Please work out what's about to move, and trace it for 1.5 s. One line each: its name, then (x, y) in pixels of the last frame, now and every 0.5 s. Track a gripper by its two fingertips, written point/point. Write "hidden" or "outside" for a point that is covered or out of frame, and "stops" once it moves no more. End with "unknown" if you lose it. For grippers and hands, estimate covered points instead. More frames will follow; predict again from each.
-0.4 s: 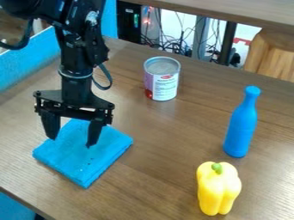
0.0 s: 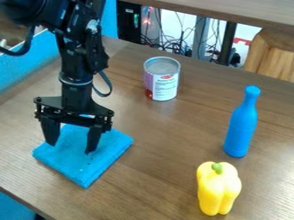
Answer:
blue folded cloth: (83, 149) (82, 149) (86, 133) (88, 112)
black robot gripper: (52, 145)/(88, 153) (46, 144)/(81, 150) (51, 130)/(84, 133) (56, 111)/(87, 112)

